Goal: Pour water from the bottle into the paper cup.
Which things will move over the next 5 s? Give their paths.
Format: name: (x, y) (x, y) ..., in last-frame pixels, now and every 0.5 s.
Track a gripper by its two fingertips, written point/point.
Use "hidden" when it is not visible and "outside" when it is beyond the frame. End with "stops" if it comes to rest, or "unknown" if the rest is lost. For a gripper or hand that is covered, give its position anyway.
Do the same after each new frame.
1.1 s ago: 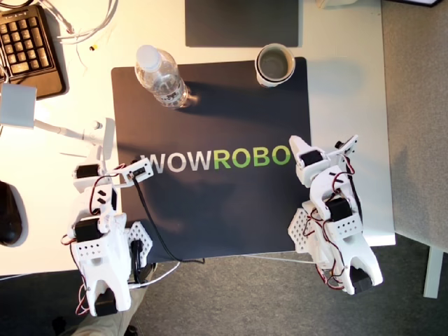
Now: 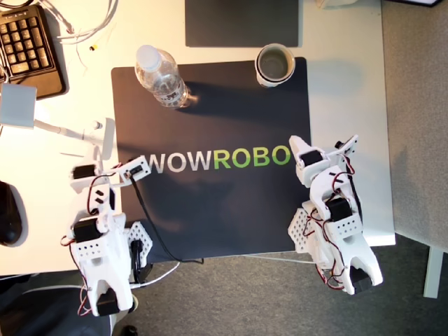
clear plastic water bottle: (162, 78) (162, 78) (162, 78) (162, 78) (167, 67) (174, 48) (176, 40) (170, 49) (152, 54) stops
paper cup: (274, 66) (274, 66) (274, 66) (273, 65) (267, 79) (259, 104) (254, 119) (255, 119) (255, 112) (242, 125) (240, 123)
left gripper: (95, 146)/(99, 146) (125, 125)/(131, 125) (137, 114)/(146, 116) (106, 107)/(180, 97) (130, 67)/(193, 65) (147, 34)/(188, 37) (161, 17)/(181, 26) (173, 23)/(174, 43) (166, 29)/(165, 48) (167, 31)/(165, 50) (169, 33)/(167, 52)
right gripper: (290, 138)/(294, 136) (295, 117)/(300, 114) (274, 118)/(285, 113) (257, 93)/(292, 82) (246, 94)/(285, 79) (236, 118)/(274, 97) (231, 131)/(268, 107) (231, 130)/(268, 106) (228, 123)/(267, 100) (218, 139)/(253, 111) (217, 136)/(252, 108)

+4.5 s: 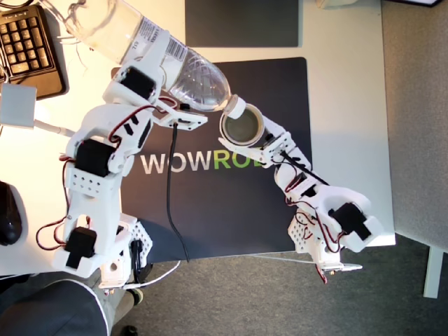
clear plastic water bottle: (151, 55) (154, 56) (156, 58) (159, 60) (160, 60) (160, 60) (157, 59) stops
paper cup: (242, 125) (240, 123) (239, 120) (238, 118) (239, 117) (239, 117) (239, 115) (239, 115) (240, 114) (241, 114) (239, 117)
left gripper: (167, 31)/(165, 50) (169, 33)/(167, 52) (172, 36)/(168, 54) (174, 38)/(170, 56) (175, 40)/(171, 57) (174, 40)/(170, 57) (171, 38)/(168, 56) stops
right gripper: (218, 139)/(253, 111) (217, 136)/(252, 108) (215, 134)/(251, 106) (214, 131)/(250, 104) stops

